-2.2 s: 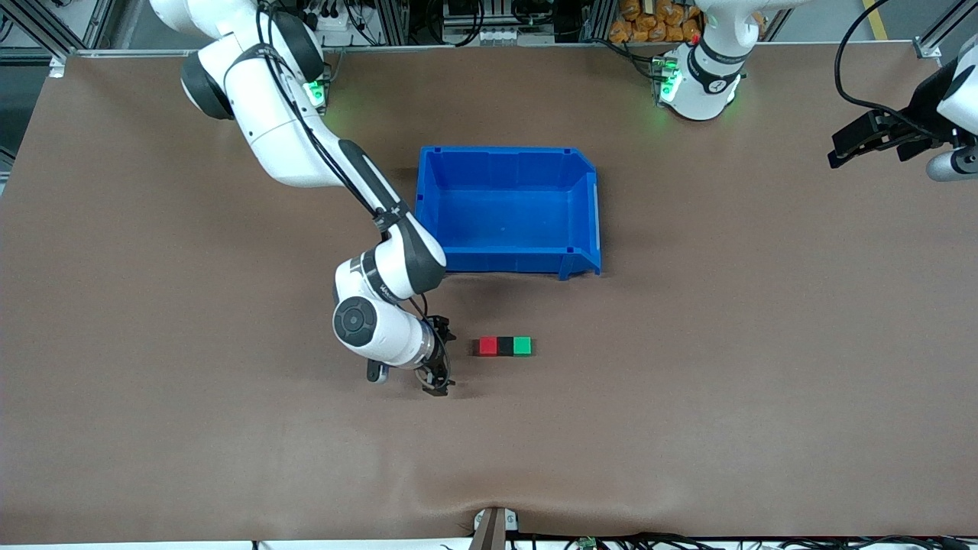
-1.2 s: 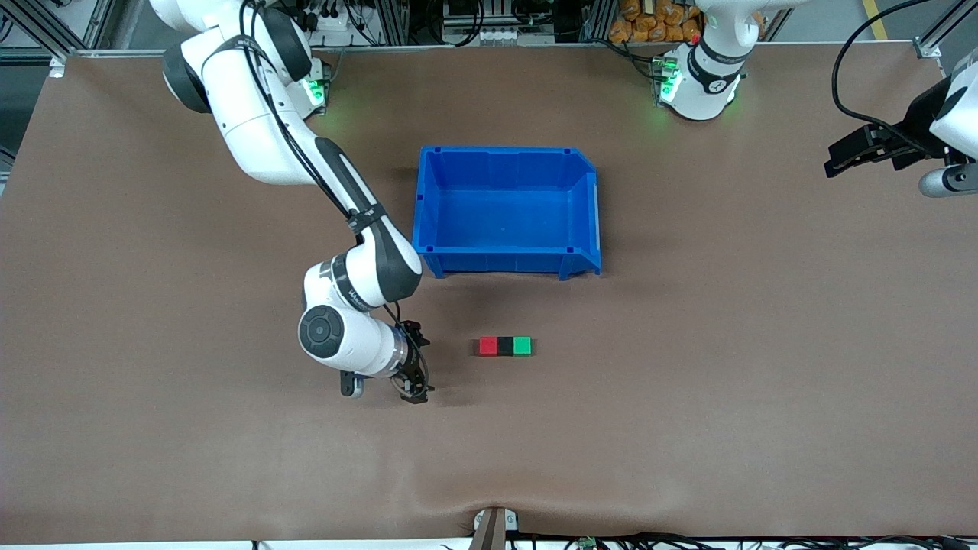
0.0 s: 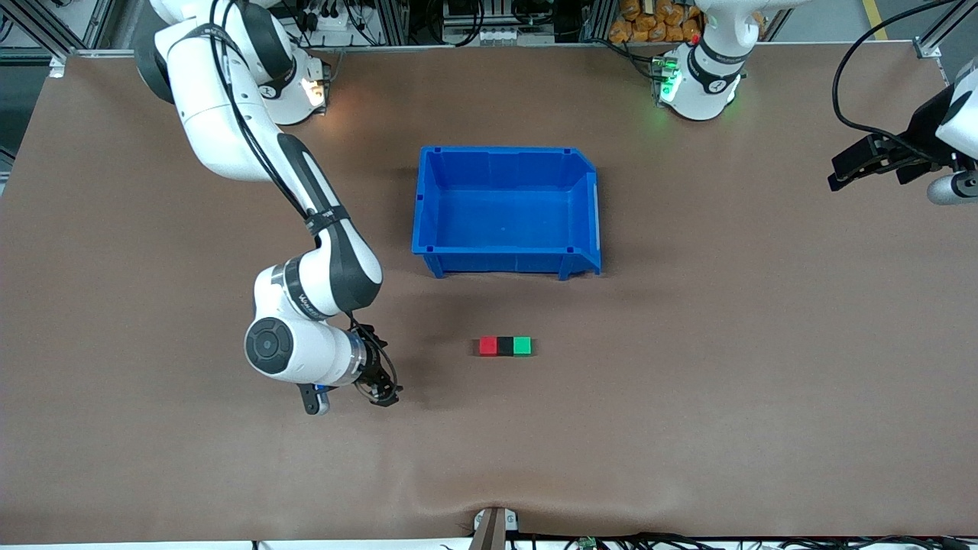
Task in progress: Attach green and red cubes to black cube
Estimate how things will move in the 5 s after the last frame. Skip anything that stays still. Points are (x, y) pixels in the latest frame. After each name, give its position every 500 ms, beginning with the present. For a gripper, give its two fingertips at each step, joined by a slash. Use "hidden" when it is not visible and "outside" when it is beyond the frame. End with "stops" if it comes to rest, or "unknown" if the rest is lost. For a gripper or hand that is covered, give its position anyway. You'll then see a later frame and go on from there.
left gripper: (399, 394)/(385, 344) (381, 391)/(364, 341) (362, 385)/(339, 340) (345, 379)/(316, 339) (330, 375)/(296, 340) (317, 374)/(280, 341) (298, 370)/(259, 342) (274, 362)/(232, 342) (245, 355)/(199, 342) (220, 347)/(170, 341) (196, 335)/(142, 332)
right gripper: (831, 189)/(900, 183) (821, 189)/(891, 185) (819, 193)/(888, 188) (815, 197)/(884, 192) stops

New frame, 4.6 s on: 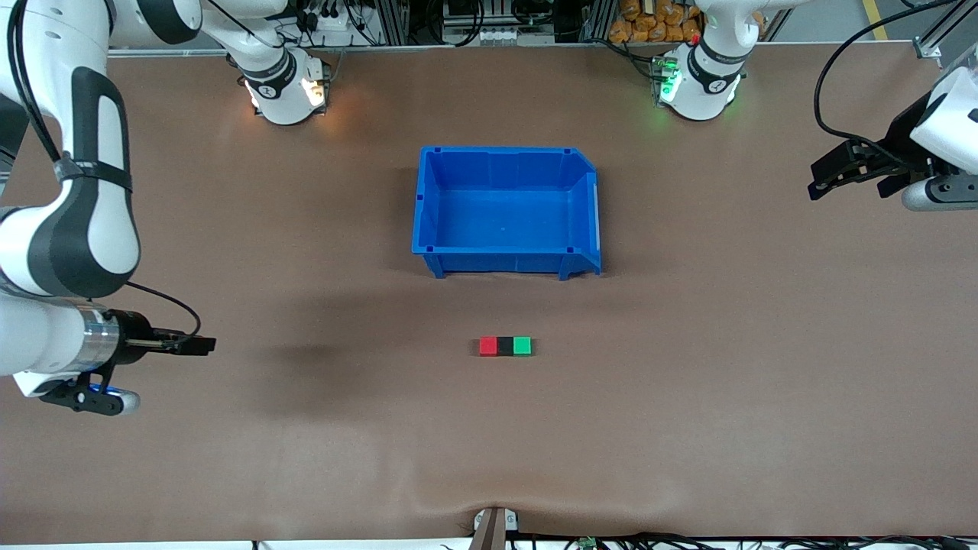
left gripper: (214, 345)/(162, 341) (190, 332)/(135, 329) (170, 312)/(109, 310) (154, 291)/(88, 287) (142, 272)/(75, 267) (132, 252)/(66, 248) (123, 232)/(57, 229) (125, 211)/(62, 209) (131, 191)/(68, 191) (128, 188)/(63, 184) (122, 191)/(54, 191)

